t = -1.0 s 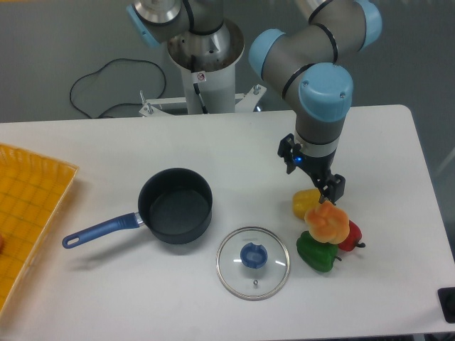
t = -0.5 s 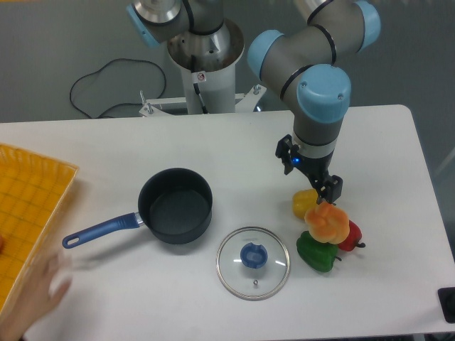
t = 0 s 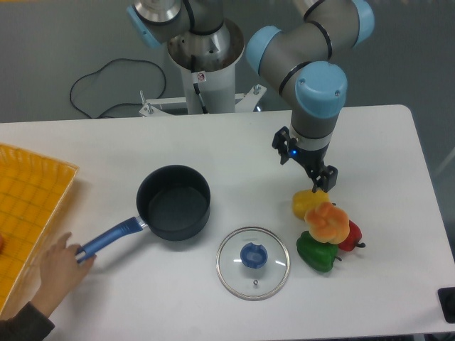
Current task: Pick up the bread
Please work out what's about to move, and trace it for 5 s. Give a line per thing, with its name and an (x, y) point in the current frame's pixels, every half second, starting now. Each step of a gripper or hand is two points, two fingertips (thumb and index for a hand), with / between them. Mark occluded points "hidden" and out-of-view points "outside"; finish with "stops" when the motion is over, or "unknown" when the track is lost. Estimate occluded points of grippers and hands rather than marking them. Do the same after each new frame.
orange bread roll: (327, 222) (327, 222) (327, 222) (327, 222) (327, 222) (327, 223) (329, 225) (333, 228) (334, 228) stops
dark saucepan with blue handle: (166, 207) (164, 205) (165, 206) (166, 203) (167, 197) (168, 195) (166, 197) (164, 194) (171, 195) (175, 196) (176, 196)
human hand on the left: (94, 257)/(80, 246) (124, 273)/(131, 269) (126, 269)/(135, 266) (127, 268)/(137, 265) (128, 269)/(137, 264) (128, 270)/(137, 264) (128, 270)/(137, 264) (129, 269)/(137, 262) (136, 269)/(145, 263) (140, 269)/(148, 263) (141, 269)/(149, 262)
gripper: (313, 189)/(283, 164) (314, 174)/(280, 155) (347, 194)/(309, 178) (360, 213)/(323, 196) (368, 229)/(333, 213) (362, 233)/(330, 218) (358, 238)/(328, 223) (353, 236)/(334, 227) (353, 235)/(336, 227) (363, 231)/(329, 214) (366, 234)/(335, 217)

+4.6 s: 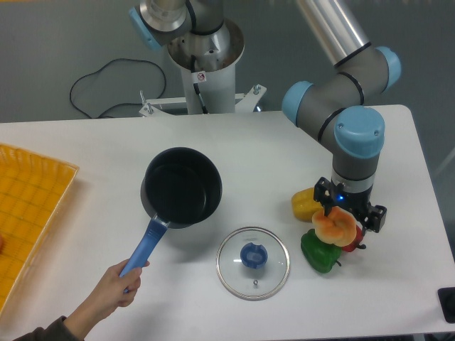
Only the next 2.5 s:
orange bread roll: (334, 226) (337, 226) (340, 226) (342, 224) (339, 211) (333, 197)
gripper: (363, 231)/(329, 214) (366, 235)/(336, 218) (359, 234)/(342, 224) (350, 227)/(350, 227) (350, 213)/(350, 213) (338, 187)/(338, 187)

